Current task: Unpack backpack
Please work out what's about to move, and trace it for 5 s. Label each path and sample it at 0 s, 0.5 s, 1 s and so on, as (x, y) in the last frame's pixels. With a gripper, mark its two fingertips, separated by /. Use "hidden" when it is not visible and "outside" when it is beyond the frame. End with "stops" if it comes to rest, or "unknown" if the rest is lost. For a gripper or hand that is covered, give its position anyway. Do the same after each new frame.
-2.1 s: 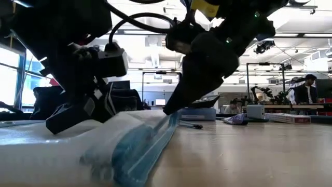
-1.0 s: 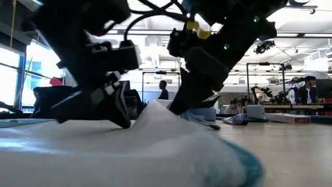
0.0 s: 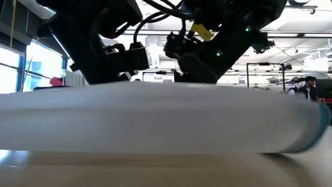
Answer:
white mesh pouch with blue zipper: (156, 119) (78, 128) (79, 131) (84, 133) (89, 137) (90, 136) (92, 134) (93, 131) (89, 130) (84, 130) (85, 129)
pink charger block: hidden (149, 122) (147, 122) (145, 123) hidden hidden hidden (138, 128) (134, 127) (136, 127) (147, 123)
robot's left gripper: (138, 120)/(138, 120) (132, 120)/(132, 120) (133, 120)/(133, 120) (135, 121)/(135, 121) (138, 121)/(138, 121) (136, 123)/(136, 123) (137, 122)/(137, 122) (137, 123)/(137, 123) (134, 112)/(134, 112) (108, 121)/(108, 121) (124, 120)/(124, 120)
robot's right gripper: (160, 118)/(164, 116) (192, 131)/(185, 128) (181, 125)/(175, 128) (148, 94)/(153, 95) (155, 91)/(161, 95) (157, 117)/(162, 122) (151, 113)/(158, 116) (155, 127)/(159, 132) (172, 78)/(170, 86) (164, 126)/(167, 125) (144, 110)/(150, 108)

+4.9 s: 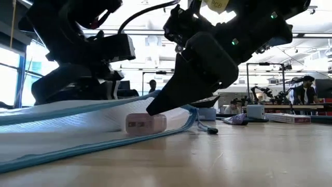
white mesh pouch with blue zipper: (86, 129) (80, 131) (86, 125) (75, 139) (74, 139) stops
pink charger block: (146, 124) (151, 118) (154, 83) (207, 61) (206, 79) (205, 97) (204, 115) stops
black calculator: (195, 102) (195, 102) (195, 102) (195, 102) (195, 102) (195, 102) (195, 102) (195, 102) (195, 102) (197, 91) (223, 66)
robot's left gripper: (121, 121)/(121, 121) (127, 119)/(127, 119) (121, 121)/(121, 121) (120, 122)/(120, 122) (120, 122)/(120, 122) (120, 122)/(120, 122) (118, 92)/(118, 92) (118, 77)/(118, 77) (119, 77)/(119, 77) (118, 77)/(118, 77) (160, 59)/(160, 58)
robot's right gripper: (147, 111)/(153, 108) (141, 128)/(148, 127) (147, 103)/(150, 105) (206, 78)/(207, 78) (212, 110)/(216, 111) (212, 112)/(222, 118) (208, 81)/(217, 84) (210, 93)/(221, 99) (202, 97)/(208, 101) (203, 81)/(203, 81) (234, 50)/(234, 50)

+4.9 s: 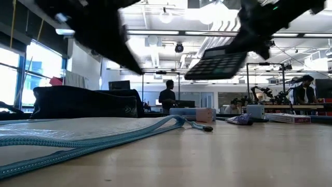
white mesh pouch with blue zipper: (73, 138) (73, 138) (73, 138) (73, 138) (73, 136) (83, 134) (65, 134) (53, 133) (47, 133) (54, 129) (57, 121)
black calculator: (217, 63) (247, 74) (233, 90) (218, 105) (211, 106) (190, 111) (143, 115) (128, 119) (118, 121) (115, 121) (103, 126)
robot's left gripper: (142, 65)/(142, 65) (156, 79)/(156, 85) (62, 80)/(57, 86) (14, 100)/(3, 107) (9, 113)/outside (34, 113)/(24, 121) (51, 89)/(43, 96) (78, 51)/(64, 55) (41, 73)/(32, 74) (1, 113)/outside (81, 83)/(80, 84)
robot's right gripper: (226, 54)/(226, 54) (250, 60)/(250, 60) (228, 81)/(228, 82) (228, 90)/(229, 91) (223, 91)/(224, 92) (201, 99)/(201, 100) (164, 97)/(166, 100) (146, 88)/(154, 98) (156, 96)/(163, 106) (161, 101)/(166, 107) (148, 105)/(152, 109)

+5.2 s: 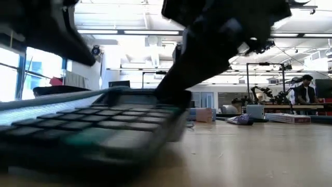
white mesh pouch with blue zipper: (57, 117) (57, 118) (79, 116) (121, 109) (119, 106) (120, 106) (122, 104) (124, 101) (117, 102) (103, 103) (90, 102)
black calculator: (96, 130) (106, 132) (125, 129) (167, 123) (161, 123) (144, 123) (136, 125) (128, 126) (112, 125) (120, 113) (112, 120)
robot's left gripper: (93, 53)/(93, 53) (89, 45)/(89, 45) (92, 42)/(92, 42) (114, 36)/(114, 37) (149, 67)/(147, 79) (132, 86)/(132, 91) (131, 92)/(131, 92) (136, 71)/(136, 71) (136, 71)/(136, 71) (136, 69)/(136, 69) (131, 67)/(131, 67)
robot's right gripper: (156, 97)/(154, 97) (159, 95)/(157, 86) (142, 103)/(142, 100) (179, 88)/(179, 88) (179, 85)/(179, 85) (179, 84)/(179, 84) (180, 59)/(181, 55) (186, 50)/(161, 58) (118, 134)/(116, 127) (130, 111)/(133, 110) (143, 92)/(143, 90)

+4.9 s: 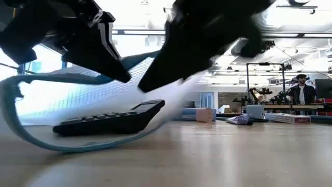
white mesh pouch with blue zipper: (91, 103) (88, 101) (88, 100) (95, 101) (101, 102) (104, 101) (106, 99) (106, 98) (104, 98) (102, 98) (99, 94)
black calculator: (113, 120) (109, 118) (107, 117) (108, 118) (109, 119) (113, 119) (118, 119) (121, 119) (124, 118) (127, 118) hidden
purple snack packet: (240, 119) (240, 119) (240, 119) (240, 119) (240, 119) (239, 103) (239, 75) (229, 67) (205, 92) (180, 117) hidden
robot's left gripper: (129, 69)/(129, 69) (134, 59)/(134, 59) (126, 65)/(126, 65) (129, 66)/(129, 66) (128, 66)/(128, 66) (128, 66)/(128, 66) (133, 60)/(133, 60) (136, 56)/(136, 56) stops
robot's right gripper: (141, 89)/(142, 87) (132, 122)/(132, 122) (148, 96)/(148, 96) (216, 62)/(220, 58) (232, 114)/(244, 111) (240, 121)/(243, 120) (239, 70)/(239, 70) (217, 97)/(217, 97) (174, 97)/(178, 99) (185, 89)/(188, 97) (156, 111)/(159, 112)

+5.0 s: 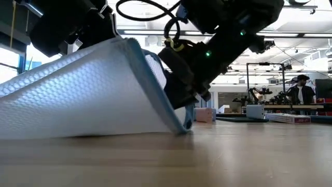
white mesh pouch with blue zipper: (99, 94) (99, 98) (104, 99) (104, 99) (106, 98) (111, 98) (114, 98) (115, 99) (117, 99) (115, 100) (108, 99)
pink charger block: (204, 115) (204, 115) hidden hidden hidden hidden (187, 71) (93, 114) (100, 120) (87, 119) (77, 125)
black calculator: hidden (125, 117) (119, 118) (119, 118) (125, 118) (133, 117) (141, 116) (136, 118) (141, 118) (138, 118) (132, 118)
purple snack packet: hidden (157, 121) (159, 122) (159, 122) (162, 121) (166, 121) (172, 121) (171, 122) (175, 122) (173, 122) (167, 122)
robot's left gripper: (137, 56)/(137, 56) (137, 55)/(137, 55) (134, 58)/(134, 58) (135, 59)/(135, 59) (135, 59)/(135, 59) (135, 59)/(135, 59) (154, 55)/(154, 55) (144, 49)/(144, 49) (141, 51)/(141, 51) (141, 52)/(141, 52) (136, 56)/(136, 56)
robot's right gripper: (156, 111)/(159, 112) (169, 76)/(170, 76) (209, 62)/(210, 62) (200, 103)/(209, 102) (201, 116)/(209, 115) (195, 95)/(197, 96) (171, 89)/(173, 92) (79, 88)/(97, 100) (125, 104)/(132, 108) (113, 106)/(116, 108) (87, 98)/(88, 99)

